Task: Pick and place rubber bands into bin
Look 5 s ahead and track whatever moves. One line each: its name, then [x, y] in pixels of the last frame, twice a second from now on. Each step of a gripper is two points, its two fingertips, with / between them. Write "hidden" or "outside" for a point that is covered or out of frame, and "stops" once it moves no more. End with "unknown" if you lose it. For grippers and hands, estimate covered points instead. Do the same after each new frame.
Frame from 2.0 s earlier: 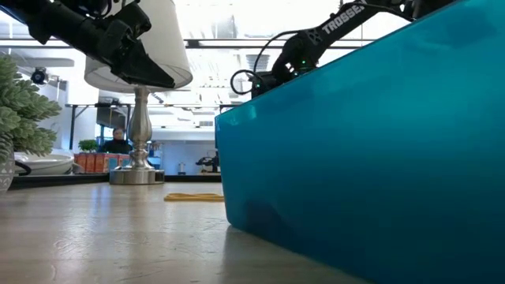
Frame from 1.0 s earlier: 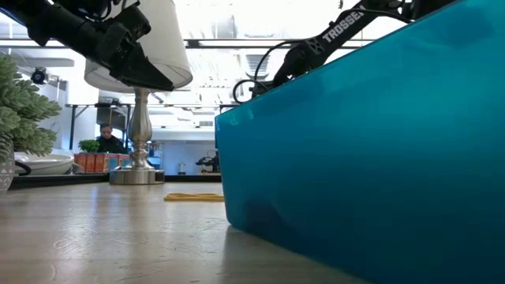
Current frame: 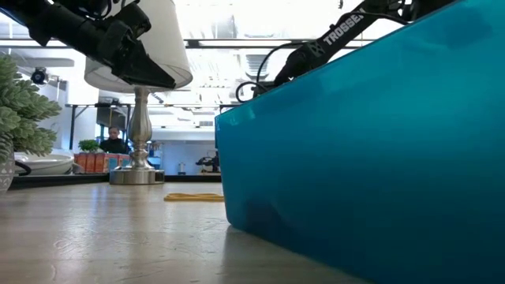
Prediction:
thin grey rubber band: hidden hidden hidden hidden hidden [311, 45] [331, 17] [331, 16] hidden hidden hidden
left gripper: [174, 86]/[175, 83] [174, 84]/[175, 81] [174, 85]/[175, 81] [174, 85]/[175, 82] [174, 87]/[175, 84] [177, 96]/[178, 93] [187, 109]/[189, 106] [202, 118]/[203, 115] [212, 122]/[214, 119] [217, 118]/[219, 115] [227, 148]/[233, 145]
right gripper: [277, 188]/[286, 188] [278, 189]/[282, 189] [275, 186]/[279, 186] [275, 159]/[279, 159] [284, 88]/[288, 88] [294, 47]/[298, 48] outside outside [307, 24]/[327, 38] [313, 30]/[323, 38] outside

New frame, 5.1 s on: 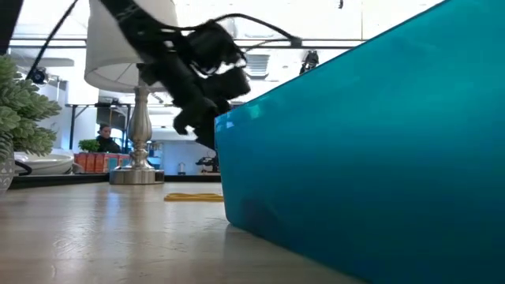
green rubber band: hidden hidden hidden hidden hidden hidden [285, 47] [319, 40] [333, 58] [341, 64] hidden
left gripper: [229, 156]/[236, 153] [250, 177]/[262, 173] [252, 189]/[265, 186] [255, 191]/[259, 189] [264, 168]/[267, 166] [284, 90]/[287, 88] [295, 32]/[298, 28] [331, 20]/[334, 16] [342, 36]/[345, 33] [349, 43]/[352, 40] [349, 36]/[362, 42]
right gripper: outside [383, 38]/[391, 41] [389, 18]/[392, 22] [391, 12]/[393, 17] [388, 19]/[391, 23] [415, 10]/[418, 14] outside outside outside outside outside

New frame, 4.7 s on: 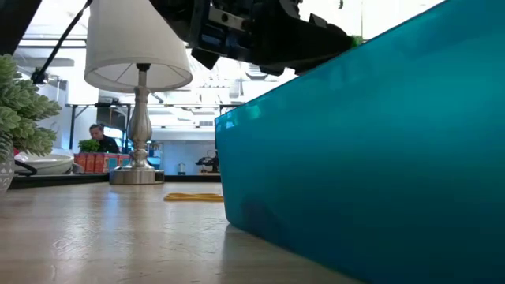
yellow rubber band: [200, 197] [200, 197] [200, 197] [200, 197] [200, 197] [200, 197] [200, 197] [200, 197] [202, 195] [217, 180] [249, 134]
left gripper: [351, 44]/[354, 41] [347, 30]/[368, 43] [298, 88]/[315, 86] [256, 126]/[272, 124] [214, 164]/[229, 163] [203, 184]/[215, 181] [200, 196]/[211, 193] [202, 196]/[210, 194] [208, 189]/[213, 187] [226, 152]/[230, 150] [256, 83]/[260, 80]

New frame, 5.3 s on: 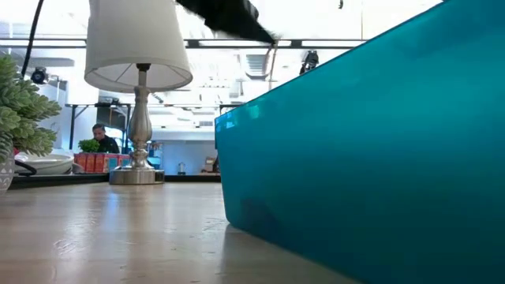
yellow rubber band: [271, 93] [286, 46] [279, 2] [317, 39] hidden hidden hidden hidden hidden hidden hidden
left gripper: [273, 43]/[276, 40] outside outside [329, 0]/[333, 0] [339, 4]/[326, 21] [353, 12]/[312, 55] [313, 14]/[280, 46] [260, 14]/[242, 27] [207, 15]/[205, 8] [194, 24]/[192, 16] [193, 37]/[191, 30]
right gripper: outside outside outside outside outside outside outside outside [379, 4]/[380, 9] [413, 5]/[415, 10] outside

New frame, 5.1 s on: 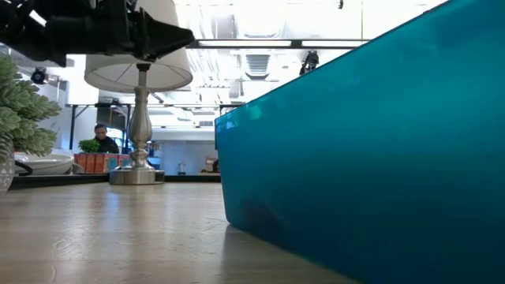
left gripper: [194, 39]/[192, 33] [184, 42]/[181, 35] [181, 45]/[180, 38] [174, 49]/[171, 42] [160, 45]/[155, 38] [154, 43]/[149, 35] [142, 35]/[133, 25] [137, 50]/[126, 41] [131, 66]/[119, 57] [129, 68]/[117, 60] [129, 68]/[116, 60]

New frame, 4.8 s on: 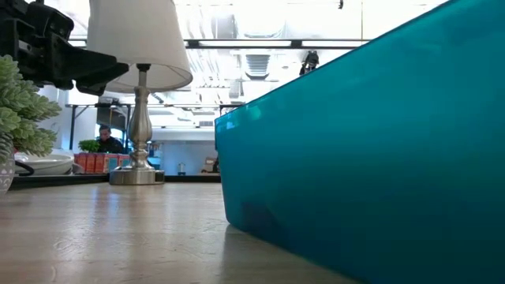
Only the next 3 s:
left gripper: [129, 68]/[116, 60] [129, 69]/[116, 61] [131, 73]/[119, 66] [133, 80]/[121, 73] [133, 86]/[121, 80] stops

